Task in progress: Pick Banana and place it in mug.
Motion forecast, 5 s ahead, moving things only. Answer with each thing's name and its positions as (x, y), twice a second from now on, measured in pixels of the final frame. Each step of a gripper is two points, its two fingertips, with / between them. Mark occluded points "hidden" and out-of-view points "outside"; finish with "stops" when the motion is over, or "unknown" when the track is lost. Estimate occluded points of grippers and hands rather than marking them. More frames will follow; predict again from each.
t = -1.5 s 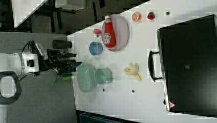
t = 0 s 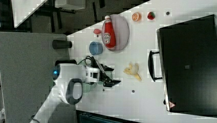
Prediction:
peeled toy banana: (133, 71) (133, 71) (132, 69) (131, 66) (119, 69) (103, 72) (90, 73) (90, 76) (90, 80) (96, 79) (98, 78)
black robot gripper: (114, 69)/(121, 81) (120, 64)/(128, 75) (127, 65)/(133, 74) (127, 65)/(131, 70) (114, 68)/(118, 74) (98, 71)/(102, 78) (84, 71)/(88, 79) (85, 75)/(88, 81) (86, 79)/(88, 84) (92, 78)/(94, 84) (88, 74)/(92, 82)

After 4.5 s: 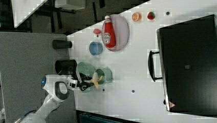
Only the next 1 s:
peeled toy banana: (96, 80) (98, 78) (101, 77)
black robot gripper: (93, 78)/(95, 84) (88, 74)/(92, 82) (84, 70)/(89, 81)

